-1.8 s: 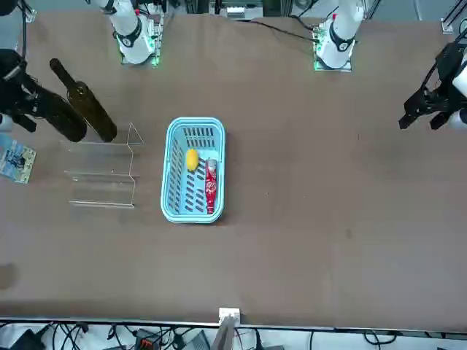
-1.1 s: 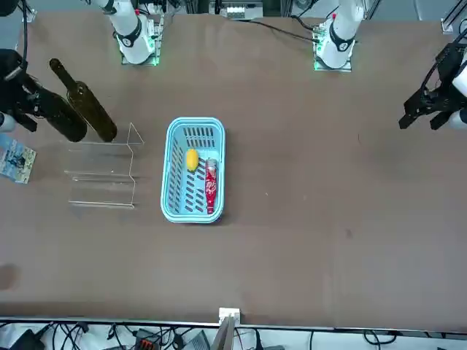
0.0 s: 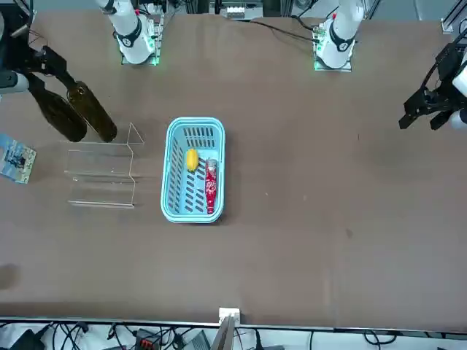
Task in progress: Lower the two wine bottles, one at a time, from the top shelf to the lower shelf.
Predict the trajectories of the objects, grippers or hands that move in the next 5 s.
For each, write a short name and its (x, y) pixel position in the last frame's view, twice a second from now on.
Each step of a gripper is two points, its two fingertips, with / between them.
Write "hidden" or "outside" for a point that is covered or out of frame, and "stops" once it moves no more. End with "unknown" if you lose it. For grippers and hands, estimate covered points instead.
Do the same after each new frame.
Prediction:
olive square-shouldered wine bottle: (88, 106) (88, 106) (88, 106) (88, 106) (88, 106) (88, 106) (88, 106) (88, 106) (88, 106) (86, 113) (85, 119)
left gripper: (66, 76)/(42, 87) (69, 74)/(45, 83) (72, 73)/(48, 79) (75, 71)/(51, 75) (75, 71)/(53, 75) (74, 71)/(55, 75) (73, 72)/(60, 77) (73, 73)/(61, 77) (72, 74)/(61, 78) (71, 80)/(60, 85) (69, 87)/(58, 92)

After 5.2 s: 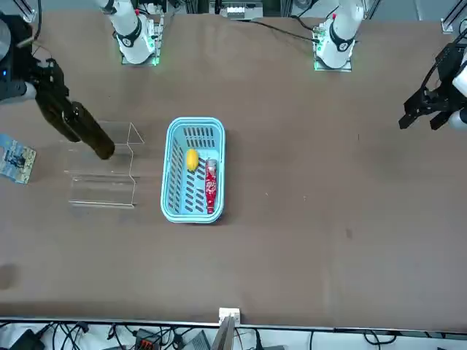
olive square-shouldered wine bottle: (84, 125) (84, 152) (85, 163) (88, 172) (94, 176) (97, 179) (99, 180) stops
left gripper: (68, 94)/(57, 98) (67, 125)/(56, 130) (68, 139)/(57, 144) (72, 149)/(61, 154) (77, 154)/(67, 159) (81, 157)/(71, 162) (83, 159)/(73, 164) (86, 157)/(70, 167) (79, 150)/(54, 163) (61, 131)/(32, 142) (42, 102)/(14, 111)

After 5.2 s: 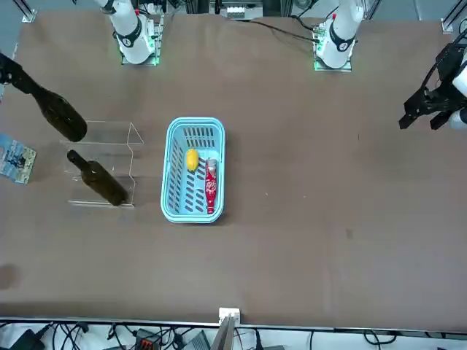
dark slope-shouldered wine bottle: (56, 110) (56, 110) (56, 110) (56, 110) (56, 110) (56, 110) (56, 110) (56, 111) (54, 114) (49, 129) (46, 146)
left gripper: (33, 88)/(4, 95) (35, 77)/(6, 91) (40, 74)/(12, 84) (39, 74)/(14, 82) (37, 75)/(15, 83) (37, 76)/(15, 84) (36, 77)/(17, 84) (35, 78)/(18, 84) (33, 81)/(18, 88) (27, 95)/(12, 103) (23, 113)/(10, 122)

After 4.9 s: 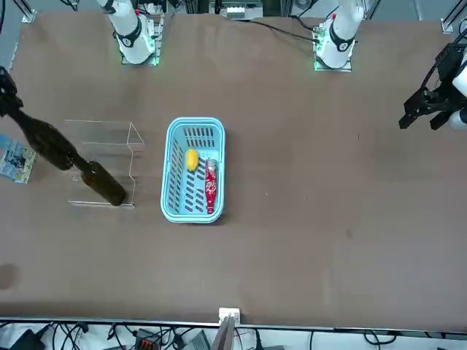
dark slope-shouldered wine bottle: (45, 140) (51, 164) (57, 178) (64, 183) (68, 186) stops
left gripper: (22, 106)/(8, 114) (27, 135)/(14, 145) (34, 153)/(22, 164) (42, 161)/(31, 172) (46, 163)/(35, 175) (48, 161)/(33, 175) (49, 158)/(31, 174) (45, 151)/(22, 168) (44, 139)/(16, 157) (54, 119)/(25, 131) (65, 99)/(35, 104)

